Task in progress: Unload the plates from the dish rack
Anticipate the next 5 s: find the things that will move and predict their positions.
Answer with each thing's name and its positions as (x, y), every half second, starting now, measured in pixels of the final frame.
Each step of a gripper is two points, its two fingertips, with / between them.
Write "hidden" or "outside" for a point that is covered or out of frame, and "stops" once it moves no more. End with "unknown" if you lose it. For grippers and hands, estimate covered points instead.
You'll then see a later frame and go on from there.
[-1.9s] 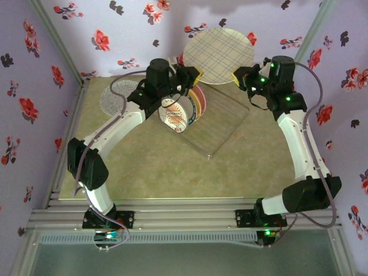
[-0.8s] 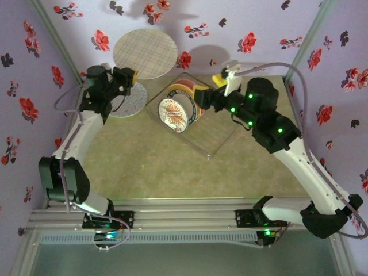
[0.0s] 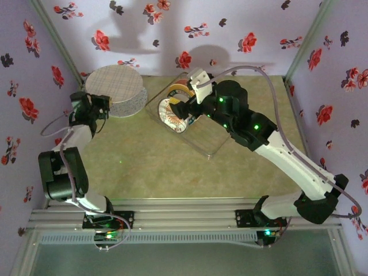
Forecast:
white plaid plate: (114, 84) (118, 93) (121, 99) (122, 98) stops
robot's left gripper: (109, 99)/(109, 98) (113, 111)/(113, 110) (115, 110)/(115, 110) (115, 108)/(115, 106) (115, 111)/(116, 105) (116, 117)/(118, 110) (114, 117)/(118, 106) (114, 114)/(119, 103) (128, 114)/(135, 104) (128, 110)/(136, 101) (129, 105)/(138, 97)
robot's right gripper: (173, 98)/(193, 80) (171, 97)/(193, 79) (171, 97)/(192, 79) (170, 97)/(191, 80) (170, 97)/(191, 80) (171, 97)/(192, 81) (173, 96)/(195, 80) (208, 83)/(232, 77) (203, 94)/(219, 88) (198, 92)/(210, 88) (199, 92)/(208, 88)

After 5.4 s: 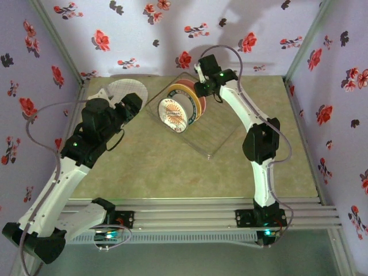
pink plate: (189, 99) (189, 99) (189, 99) (189, 98) (189, 92) (199, 77) (226, 68) (220, 80) (216, 82) (199, 78) (144, 95)
robot's left gripper: (130, 105)/(138, 96) (131, 105)/(139, 97) (131, 105)/(139, 97) (131, 104)/(140, 96) (126, 103)/(133, 94) (126, 95)/(131, 87) (167, 86)/(176, 79) (192, 93)/(202, 91) (195, 93)/(195, 93) (185, 91)/(185, 91) (131, 109)/(131, 109)
robot's right gripper: (199, 91)/(208, 88) (200, 91)/(206, 89) (199, 91)/(203, 89) (200, 89)/(201, 89) (201, 82)/(201, 82) (217, 69)/(217, 68) (256, 63)/(257, 63) (247, 82)/(248, 82) (243, 88)/(244, 88) (230, 86)/(246, 86) (200, 103)/(217, 91)

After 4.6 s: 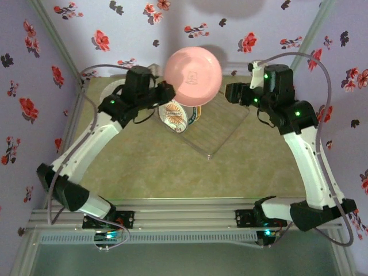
pink plate: (193, 76) (126, 101) (129, 117) (133, 132) (137, 141) stops
robot's left gripper: (173, 91)/(174, 91) (117, 122)/(118, 122) (116, 159)/(116, 158) (124, 160)/(124, 159) (129, 158)/(129, 158) (129, 160)/(132, 154) (125, 157)/(132, 146) (115, 142)/(124, 130) (116, 112)/(126, 101) (121, 106)/(132, 96) (123, 104)/(133, 95)
robot's right gripper: (228, 88)/(246, 87) (189, 112)/(204, 96) (174, 132)/(183, 110) (173, 135)/(182, 113) (171, 134)/(180, 113) (171, 134)/(180, 112) (173, 127)/(184, 105) (187, 94)/(204, 79) (188, 94)/(202, 84) (188, 93)/(199, 86) (191, 92)/(200, 86)

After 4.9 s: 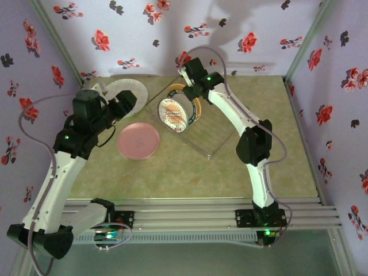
yellow plate: (184, 103) (185, 103) (185, 102) (185, 101) (185, 100) (197, 86) (215, 77) (230, 73) (223, 80) (216, 87) (215, 86)
robot's left gripper: (123, 105)/(133, 95) (123, 103)/(134, 94) (124, 103)/(134, 94) (119, 100)/(127, 91) (117, 95)/(124, 86) (121, 95)/(127, 86) (133, 94)/(141, 86) (169, 91)/(181, 86) (188, 101)/(199, 99) (194, 103)/(196, 102) (193, 101)/(195, 100)
robot's right gripper: (190, 92)/(200, 86) (192, 92)/(199, 87) (193, 90)/(194, 89) (193, 88)/(194, 87) (195, 86)/(196, 85) (208, 72)/(208, 71) (230, 68)/(231, 67) (251, 68)/(252, 67) (247, 80)/(248, 80) (240, 89)/(242, 89) (239, 90)/(240, 91)

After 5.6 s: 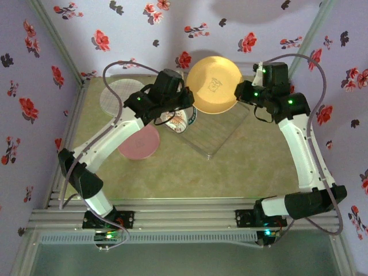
yellow plate: (214, 85) (183, 94) (153, 111) (135, 138) (137, 139) stops
robot's left gripper: (190, 98)/(192, 98) (177, 97)/(178, 97) (129, 125)/(130, 124) (118, 157)/(118, 156) (121, 153)/(121, 153) (122, 152)/(123, 152) (122, 154)/(124, 152) (118, 150)/(125, 142) (122, 114)/(131, 106) (147, 98)/(159, 95) (146, 97)/(158, 94)
robot's right gripper: (237, 90)/(238, 91) (230, 83)/(245, 87) (203, 99)/(221, 90) (189, 111)/(203, 96) (179, 122)/(191, 104) (176, 124)/(188, 106) (176, 124)/(188, 106) (178, 120)/(192, 102) (194, 92)/(211, 86) (190, 100)/(200, 98) (191, 105)/(198, 102)

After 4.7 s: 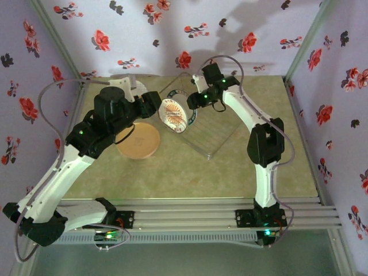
green-rimmed white plate: (181, 108) (181, 108) (181, 108) (184, 104) (204, 84) (207, 75) (200, 73) (199, 72) (191, 75) (147, 103) (136, 130)
robot's left gripper: (147, 97)/(159, 94) (145, 96)/(156, 93) (143, 96)/(155, 92) (143, 97)/(155, 94) (148, 97)/(160, 94) (177, 98)/(188, 94) (180, 96)/(187, 91) (184, 88)/(184, 88) (176, 89)/(176, 89) (137, 117)/(137, 117) (128, 148)/(128, 148)
robot's right gripper: (190, 105)/(199, 102) (191, 106)/(197, 103) (189, 105)/(191, 104) (190, 103)/(191, 103) (210, 81)/(212, 80) (225, 79)/(226, 79) (213, 82)/(214, 82) (212, 81)/(212, 82) (213, 80)/(221, 86) (197, 101)/(210, 93) (184, 125)/(195, 111)

